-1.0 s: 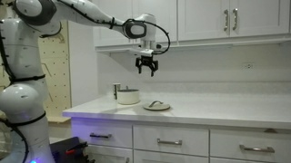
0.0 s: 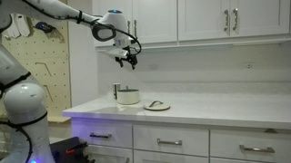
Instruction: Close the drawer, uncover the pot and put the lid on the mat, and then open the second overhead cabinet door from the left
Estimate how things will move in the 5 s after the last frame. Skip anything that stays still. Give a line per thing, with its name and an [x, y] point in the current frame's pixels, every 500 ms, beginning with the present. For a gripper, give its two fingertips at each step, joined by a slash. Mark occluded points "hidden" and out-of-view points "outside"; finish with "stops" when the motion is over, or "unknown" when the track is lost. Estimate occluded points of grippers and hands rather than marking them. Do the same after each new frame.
gripper: [134, 69]/[123, 67] [126, 63]/[116, 63] [124, 56]/[114, 57] [124, 53]/[115, 54] [126, 47]/[116, 48] [127, 42]/[117, 42] [130, 38]/[120, 39] [133, 36]/[123, 37] [137, 35]/[127, 36] [139, 35]/[129, 36] [139, 35]/[129, 36]

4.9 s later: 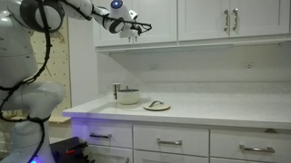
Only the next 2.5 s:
gripper: [139, 35]/[129, 36] [139, 35]/[129, 36] [139, 32]/[129, 34] [139, 31]/[130, 33] [141, 29]/[132, 32] [142, 29]/[133, 32]

